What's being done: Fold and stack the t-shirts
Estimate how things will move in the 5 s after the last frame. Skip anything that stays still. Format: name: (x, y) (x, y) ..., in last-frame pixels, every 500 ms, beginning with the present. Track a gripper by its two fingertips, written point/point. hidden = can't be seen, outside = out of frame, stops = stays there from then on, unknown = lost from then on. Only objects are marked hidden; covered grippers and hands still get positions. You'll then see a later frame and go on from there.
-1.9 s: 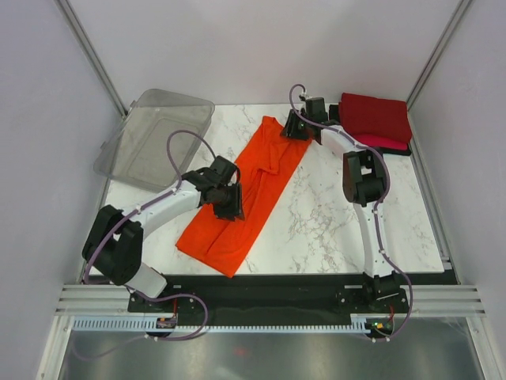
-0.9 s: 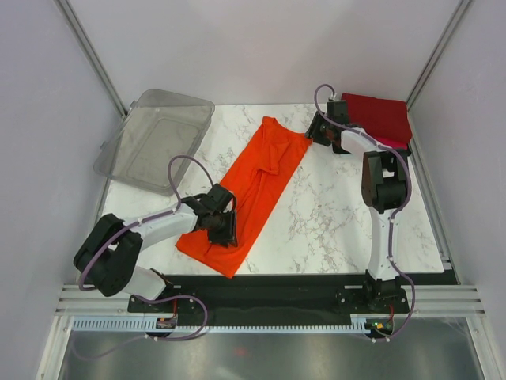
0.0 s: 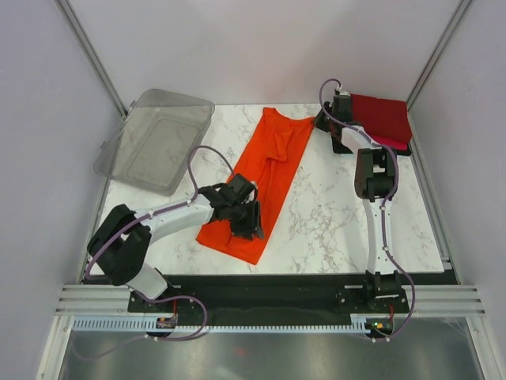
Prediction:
orange t-shirt: (260, 185) (263, 181) (263, 181) (263, 181) (263, 181) (268, 183) (277, 190) (279, 192) (279, 192) (280, 191) (281, 181)
robot's left gripper: (253, 238)/(263, 237) (237, 203)/(246, 201) (220, 206)/(229, 205) (214, 208)/(224, 208) (213, 208)/(223, 208) (223, 216)/(233, 216) (233, 258)/(245, 257) (240, 264)/(250, 262) (247, 261)/(247, 261) (253, 266)/(253, 266) (258, 218)/(258, 218)
robot's right gripper: (314, 123)/(315, 123) (317, 128)/(326, 132) (293, 189)/(302, 194) (261, 234)/(273, 239) (254, 251)/(265, 256) (271, 257)/(271, 257) (309, 265)/(309, 265) (311, 265)/(311, 265) (311, 264)/(311, 264) (316, 263)/(316, 263) (309, 216)/(309, 216)

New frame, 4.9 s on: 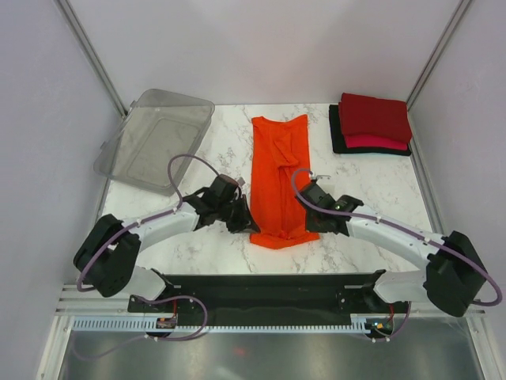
orange t-shirt: (281, 183) (282, 171) (282, 168) (282, 164) stops
robot's left gripper: (259, 230)/(259, 230) (258, 186)/(258, 186) (256, 171)/(256, 171) (255, 162)/(255, 162) (246, 160)/(251, 157) (252, 165)/(255, 164) (256, 155)/(259, 154) (252, 142)/(255, 140) (258, 150)/(260, 148) stops
robot's right gripper: (311, 227)/(311, 227) (312, 186)/(312, 186) (312, 167)/(312, 167) (310, 157)/(310, 157) (309, 147)/(315, 148) (307, 164)/(311, 165) (308, 166)/(313, 166) (314, 161)/(319, 161) (307, 161)/(313, 161) (311, 161)/(311, 161) (312, 162)/(312, 162)

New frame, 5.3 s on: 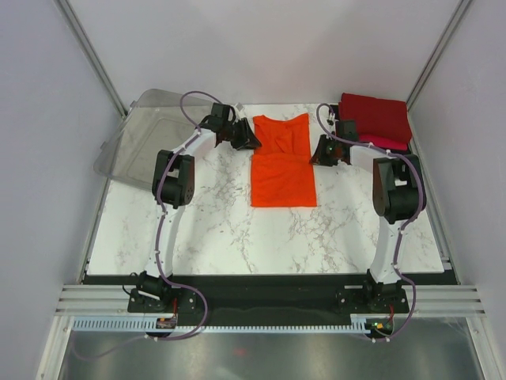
orange t-shirt: (283, 162) (283, 162) (283, 162) (283, 162) (283, 162) (283, 162) (283, 162) (283, 162) (287, 176) (288, 189) (287, 188)
robot's left gripper: (256, 147)/(260, 145) (245, 151)/(251, 148) (254, 204)/(260, 203) (248, 199)/(257, 197) (246, 211)/(254, 209) (249, 210)/(253, 208) (249, 208)/(253, 207) (252, 207)/(252, 207) (258, 215)/(258, 215) (257, 234)/(257, 234) (258, 202)/(258, 202)
robot's right gripper: (311, 162)/(314, 162) (316, 168)/(318, 168) (310, 204)/(313, 205) (313, 200)/(319, 202) (313, 207)/(321, 210) (310, 203)/(316, 205) (311, 203)/(316, 204) (314, 204)/(314, 204) (325, 217)/(325, 217) (331, 226)/(331, 226) (324, 198)/(324, 198)

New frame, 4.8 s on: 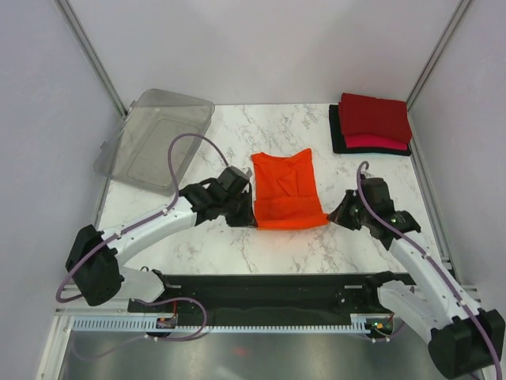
orange t-shirt: (287, 192) (286, 181) (284, 168) (287, 159) (291, 156) (290, 157) (288, 171) stops
robot's left gripper: (256, 224)/(256, 224) (255, 166)/(255, 166) (256, 132)/(256, 132) (253, 129)/(258, 127) (256, 150)/(263, 148) (258, 170)/(263, 169) (248, 178)/(253, 176) (255, 176)/(261, 175) (260, 191)/(266, 190) (258, 188)/(265, 187) (260, 184)/(268, 183)
robot's right gripper: (328, 218)/(328, 218) (318, 169)/(318, 169) (310, 138)/(310, 138) (317, 135)/(317, 135) (315, 136)/(322, 138) (316, 164)/(323, 166) (315, 199)/(319, 200) (320, 168)/(326, 170) (315, 160)/(321, 162) (320, 160)/(320, 160) (322, 156)/(329, 159)

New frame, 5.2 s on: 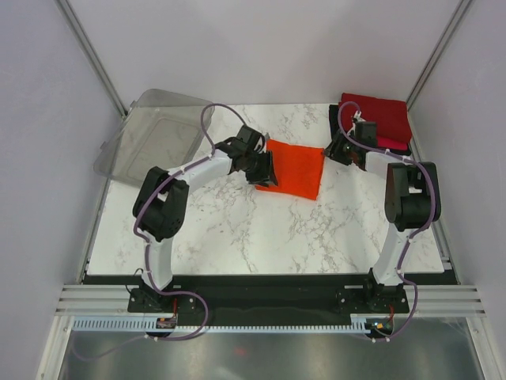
orange t-shirt: (290, 169) (290, 169) (290, 169) (290, 169) (290, 169) (290, 169) (292, 169) (304, 162) (330, 144) (355, 127) (372, 112)
robot's left gripper: (269, 186)/(277, 185) (306, 186)/(313, 187) (308, 200)/(315, 201) (307, 200)/(314, 202) (266, 185)/(274, 186) (241, 195)/(249, 197) (241, 198)/(248, 200) stops
robot's right gripper: (323, 154)/(331, 157) (320, 148)/(327, 152) (328, 151)/(329, 152) (327, 148)/(330, 151) (326, 139)/(336, 144) (320, 155)/(331, 157) (315, 159)/(317, 160) (332, 145)/(333, 145) (348, 117)/(349, 117) (370, 100)/(371, 100) (386, 84)/(388, 84)

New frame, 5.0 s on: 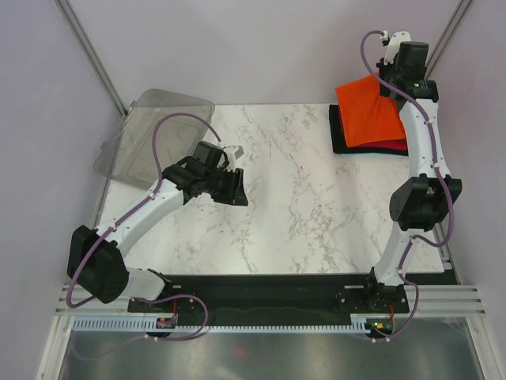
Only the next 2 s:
orange t-shirt: (372, 112) (381, 113) (381, 122) stops
robot's left gripper: (239, 201)/(247, 203) (239, 204)/(247, 205) (239, 207)/(247, 208) (242, 176)/(251, 178) (231, 169)/(252, 174)
robot's right gripper: (385, 85)/(387, 84) (405, 87)/(406, 87) (400, 105)/(410, 106) (401, 98)/(424, 108) (345, 154)/(368, 162)

